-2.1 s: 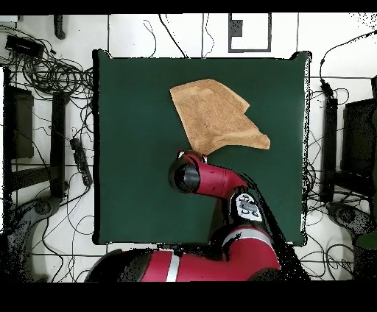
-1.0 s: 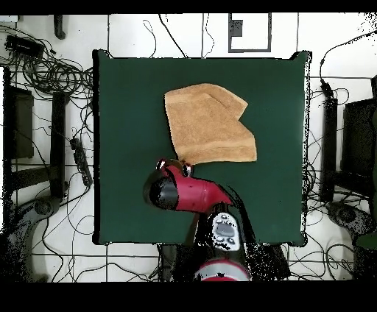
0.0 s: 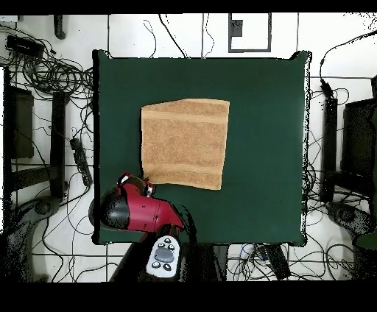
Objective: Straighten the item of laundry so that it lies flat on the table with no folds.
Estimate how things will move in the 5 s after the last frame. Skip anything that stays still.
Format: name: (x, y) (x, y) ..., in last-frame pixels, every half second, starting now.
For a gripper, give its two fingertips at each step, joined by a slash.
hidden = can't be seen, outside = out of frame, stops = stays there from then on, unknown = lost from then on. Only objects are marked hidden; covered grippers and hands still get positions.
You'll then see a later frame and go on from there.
tan towel: (184, 144) (184, 145) (188, 144) (189, 146) (188, 149) (183, 155) (177, 162) (173, 164) stops
gripper: (145, 177)/(145, 177) (147, 179)/(147, 179) (160, 187)/(160, 187) (175, 198)/(175, 198) (161, 202)/(161, 202) (147, 203)/(147, 203) (141, 206)/(141, 206) (135, 204)/(135, 204) (130, 202)/(130, 202) (125, 193)/(125, 193) (129, 185)/(136, 192)

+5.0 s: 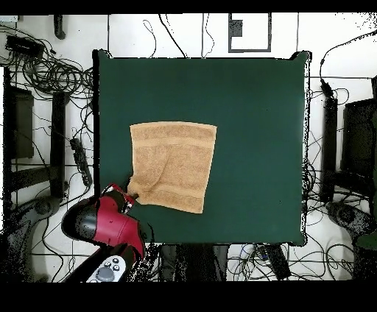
gripper: (129, 186)/(135, 192) (137, 178)/(144, 186) (135, 172)/(144, 181) (139, 162)/(149, 172) (155, 134)/(166, 145) (175, 105)/(185, 115) (176, 95)/(186, 104) (165, 100)/(175, 108) (151, 106)/(161, 113) stops

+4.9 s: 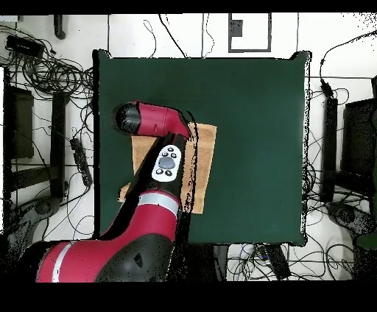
gripper: (151, 108)/(160, 115) (143, 106)/(152, 113) (120, 101)/(131, 108) (113, 98)/(124, 106) (119, 106)/(130, 113) (130, 109)/(139, 116) (137, 113)/(146, 120) (141, 118)/(149, 125) (143, 119)/(152, 126) (147, 123)/(147, 123) (147, 122)/(147, 122)

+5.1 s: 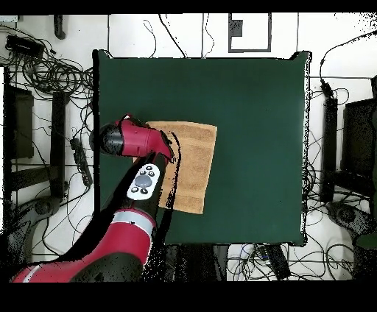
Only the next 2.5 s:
tan towel: (171, 165) (168, 164) (167, 161) (166, 158) stops
gripper: (147, 122)/(147, 122) (145, 118)/(145, 118) (146, 110)/(146, 110) (148, 104)/(148, 104) (141, 96)/(150, 103) (140, 93)/(149, 100)

